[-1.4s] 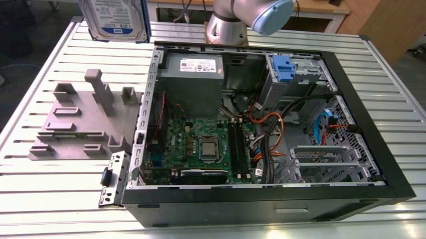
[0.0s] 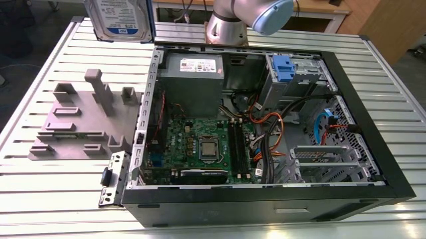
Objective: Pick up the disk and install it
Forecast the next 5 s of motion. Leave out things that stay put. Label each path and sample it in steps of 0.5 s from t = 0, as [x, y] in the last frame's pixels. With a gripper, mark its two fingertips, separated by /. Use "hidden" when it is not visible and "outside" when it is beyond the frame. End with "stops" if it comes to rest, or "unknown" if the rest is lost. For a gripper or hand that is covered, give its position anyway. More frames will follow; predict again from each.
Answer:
hard disk in blue caddy: [120, 12] [122, 12] [124, 12] [126, 12] [128, 12] [130, 12] [131, 13] [132, 13] stops

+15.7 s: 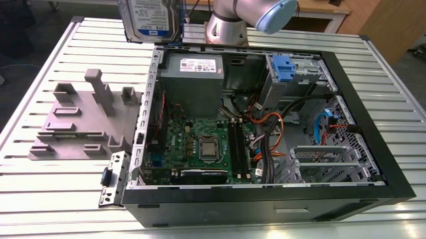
hard disk in blue caddy: [151, 13] [151, 15] [151, 17] [151, 18] [151, 20] [150, 22] [150, 22] [150, 23] [149, 23] [152, 24] [156, 25]
gripper: outside outside outside outside outside outside outside outside outside outside outside/[124, 2]

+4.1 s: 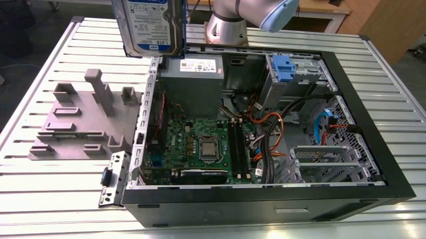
hard disk in blue caddy: [149, 23] [153, 24] [157, 26] [160, 27] [164, 28] [166, 29] [166, 29] [165, 30] [167, 31] stops
gripper: outside outside/[120, 0] outside/[127, 2] outside/[138, 3] outside/[140, 3] outside/[140, 3] outside/[140, 3] outside/[139, 6] outside/[139, 8] outside/[143, 8] outside/[143, 8]

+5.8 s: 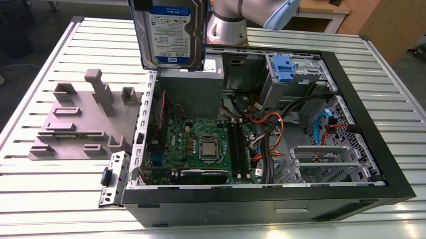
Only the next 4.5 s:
hard disk in blue caddy: [169, 32] [169, 32] [170, 32] [170, 33] [176, 34] [179, 34] [181, 34] [183, 34] [184, 34] [186, 35]
gripper: outside/[144, 8] outside/[144, 8] outside/[144, 9] [148, 0]/[146, 10] [154, 1]/[152, 10] [157, 1]/[155, 11] [158, 1]/[156, 11] [160, 1]/[158, 11] [162, 2]/[160, 11] [164, 2]/[162, 11]

